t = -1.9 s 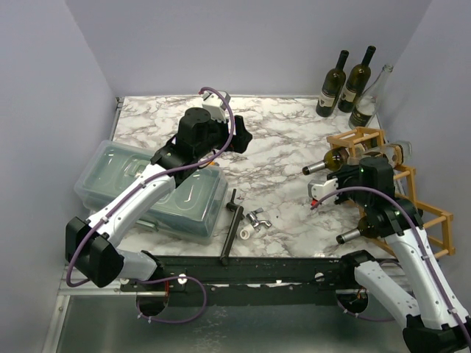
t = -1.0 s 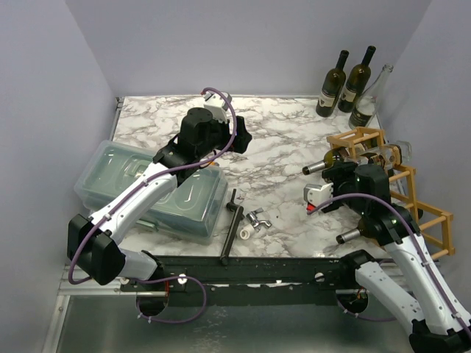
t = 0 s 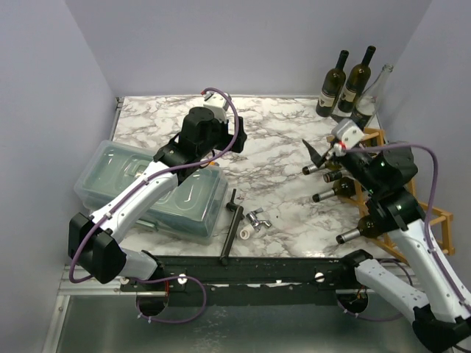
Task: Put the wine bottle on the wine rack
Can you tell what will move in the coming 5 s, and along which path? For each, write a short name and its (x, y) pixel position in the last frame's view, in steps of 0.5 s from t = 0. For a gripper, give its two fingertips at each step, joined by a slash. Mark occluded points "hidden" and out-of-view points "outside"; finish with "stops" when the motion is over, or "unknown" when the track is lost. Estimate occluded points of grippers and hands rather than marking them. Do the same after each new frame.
robot's right gripper: (304, 138)/(328, 114) (299, 82)/(330, 76) (313, 74)/(345, 75) (356, 100)/(385, 117) (360, 118)/(380, 137) (361, 125)/(376, 141) (358, 130)/(369, 143) (361, 135)/(364, 141) (363, 137)/(364, 139) (363, 135)/(364, 136) (365, 133)/(366, 135)

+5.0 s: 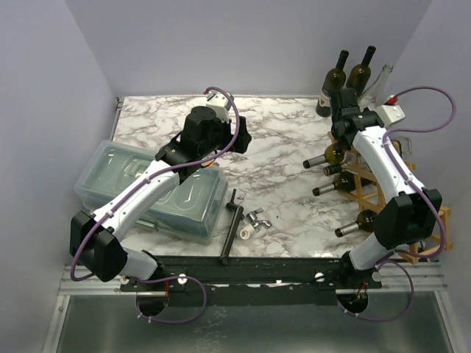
wooden wine rack: (387, 189) (385, 184) (381, 178) (380, 173) stops
olive bottle with silver neck: (342, 152) (341, 147) (340, 141) (337, 135) stops
clear bottle with black cap: (370, 157) (369, 153) (367, 147) (363, 142) stops
dark green bottle with silver neck: (350, 180) (349, 177) (347, 171) (345, 164) stops
brown bottle with silver neck: (374, 218) (371, 214) (367, 208) (366, 201) stops
robot's right gripper: (365, 133)/(366, 135) (364, 130)/(365, 132) (363, 124)/(364, 126) (361, 116)/(362, 117) (368, 101)/(370, 109) (355, 88)/(369, 98) (335, 61)/(353, 69) (329, 62)/(353, 70) (329, 58)/(353, 65) (329, 61)/(350, 67) (331, 62)/(349, 68)

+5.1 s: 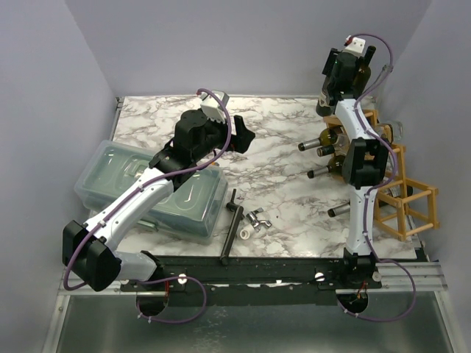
dark wine bottle with white label: (332, 86) (326, 86) (316, 88) (325, 93) (334, 137) (344, 179) hidden hidden (366, 219) (375, 217) hidden
brown bottle with silver neck: (366, 200) (366, 200) (366, 200) (366, 200) (366, 200) (366, 200) (366, 200) (366, 200) (367, 200) (371, 200) (376, 199)
robot's left gripper: (232, 127)/(255, 134) (232, 127)/(255, 134) (232, 128)/(255, 135) (228, 127)/(252, 134) (224, 126)/(249, 132) (225, 127)/(250, 134) (225, 128)/(251, 135) (227, 133)/(252, 140) (234, 137)/(258, 146) stops
robot's right gripper: (333, 62)/(348, 67) (334, 63)/(340, 64) (317, 57)/(323, 58) (329, 53)/(336, 51) (340, 119)/(348, 112) (334, 177)/(339, 168) (334, 202)/(337, 193) (336, 211)/(339, 203) (346, 215)/(349, 206) stops

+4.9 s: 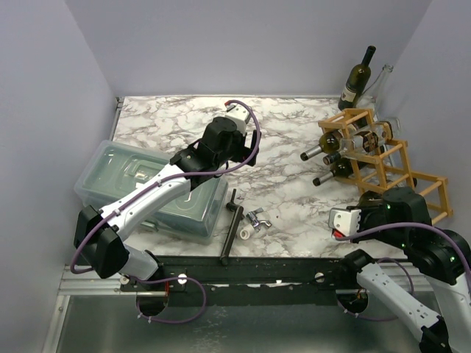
dark wine bottle with white label: hidden hidden (389, 215) (393, 212) (396, 210) (396, 210) (394, 209) (393, 206) (395, 201) stops
robot's left gripper: (233, 140)/(258, 149) (234, 139)/(259, 148) (266, 140)/(289, 145) (289, 144)/(312, 147) (306, 125)/(328, 127) (325, 127)/(347, 130) (321, 123)/(342, 124) (319, 118)/(337, 119) (319, 116)/(336, 118) (319, 115)/(337, 118) (315, 117)/(338, 125)
robot's right gripper: (349, 215)/(350, 207) (350, 225)/(349, 217) (353, 230)/(350, 222) (357, 231)/(354, 224) (359, 229)/(355, 222) (359, 228)/(356, 221) (359, 227)/(356, 220) (359, 222)/(356, 215) (362, 219)/(358, 212) (365, 218)/(362, 211) (367, 219)/(363, 206)

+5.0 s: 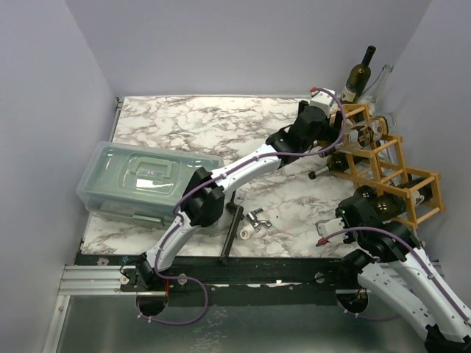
robot's left gripper: (315, 117)/(338, 125) (320, 105)/(346, 116) (300, 113)/(326, 128) (264, 133)/(288, 150) (249, 121)/(276, 136) (248, 122)/(275, 137) (243, 119)/(271, 134) (235, 124)/(263, 139) stops
robot's right gripper: (367, 218)/(363, 206) (365, 226)/(359, 199) (350, 239)/(344, 210) (335, 232)/(331, 203) (346, 227)/(343, 198) (353, 221)/(353, 193) (323, 208)/(332, 179) (303, 133)/(333, 122) (322, 73)/(354, 75) (354, 63)/(381, 73) (360, 61)/(386, 70)

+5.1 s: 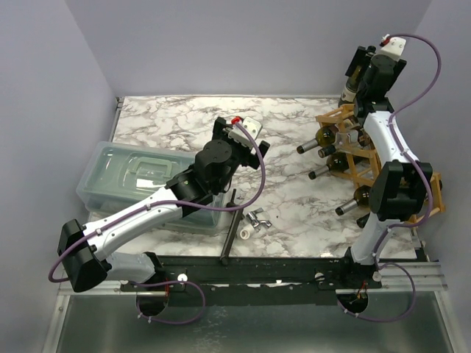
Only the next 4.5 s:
clear bottle with dark label: hidden (369, 100) (369, 100) (369, 100) (369, 99) (367, 90) (368, 78) (369, 66) (383, 70) (402, 97)
robot's left gripper: (234, 125)/(262, 141) (235, 126)/(262, 142) (236, 127)/(263, 142) (236, 127)/(263, 143) (237, 127)/(263, 143) (237, 128)/(263, 143) (237, 128)/(264, 143) (237, 128)/(264, 143) (241, 130)/(268, 147) (243, 131)/(269, 149)
robot's right gripper: (359, 61)/(385, 70) (374, 67)/(395, 75) (371, 71)/(390, 78) (377, 74)/(385, 77) (377, 74)/(384, 76) (376, 72)/(383, 74) (387, 45)/(395, 49) (396, 27)/(405, 31) (410, 16)/(423, 17) (401, 50)/(415, 46)

